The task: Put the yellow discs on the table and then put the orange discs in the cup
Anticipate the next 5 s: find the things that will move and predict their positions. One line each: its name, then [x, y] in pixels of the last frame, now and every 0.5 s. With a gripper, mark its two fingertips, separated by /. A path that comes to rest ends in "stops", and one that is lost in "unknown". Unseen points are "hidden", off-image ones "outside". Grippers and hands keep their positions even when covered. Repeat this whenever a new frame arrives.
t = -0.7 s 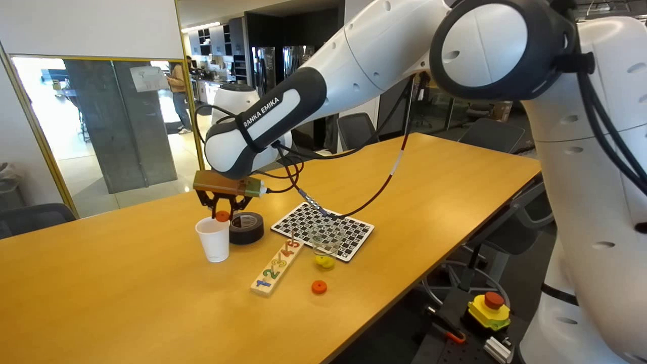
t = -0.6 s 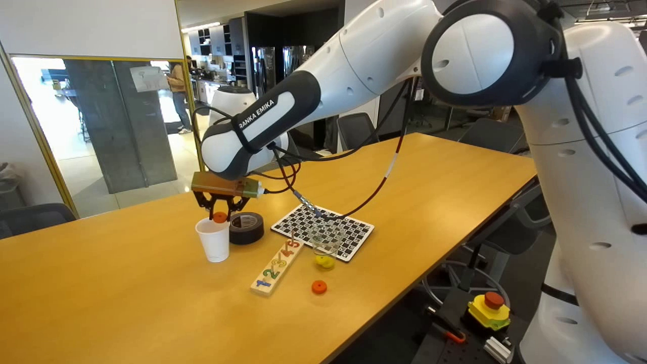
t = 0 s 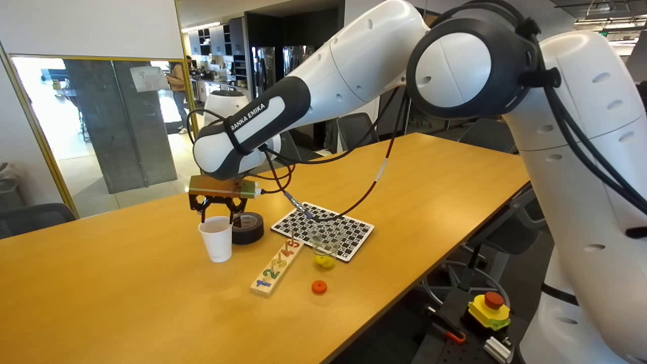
orange disc: [318, 287] [318, 287] [318, 287] [318, 287] [318, 287] [318, 287] [318, 287] [309, 277] [299, 266] [285, 250] [257, 216]
gripper: [231, 221]/[205, 220] [244, 216]/[210, 216] [285, 234]/[249, 237] [312, 263]/[276, 267] [324, 274]/[290, 276] [334, 278]/[300, 279] [334, 282]/[301, 283] [327, 285]/[306, 285] [320, 282]/[305, 282] [291, 246]/[276, 246] [265, 216]/[250, 215]

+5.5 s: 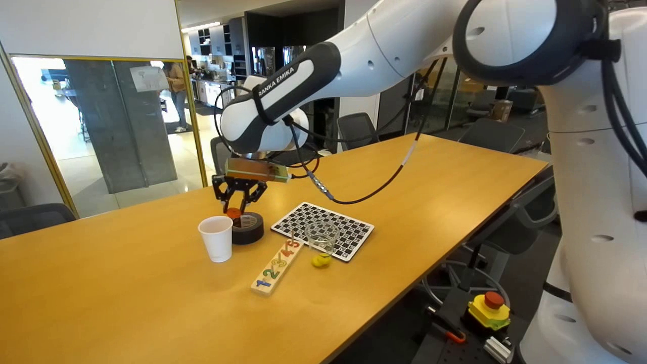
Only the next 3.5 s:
orange disc: [234, 213] [218, 219] hidden hidden hidden hidden hidden hidden
gripper: [241, 212]/[227, 211] [226, 219]/[211, 218] [230, 217]/[204, 217] [266, 204]/[236, 209] [306, 200]/[279, 210] [354, 208]/[334, 219] [406, 220]/[388, 230] [419, 220]/[394, 229]

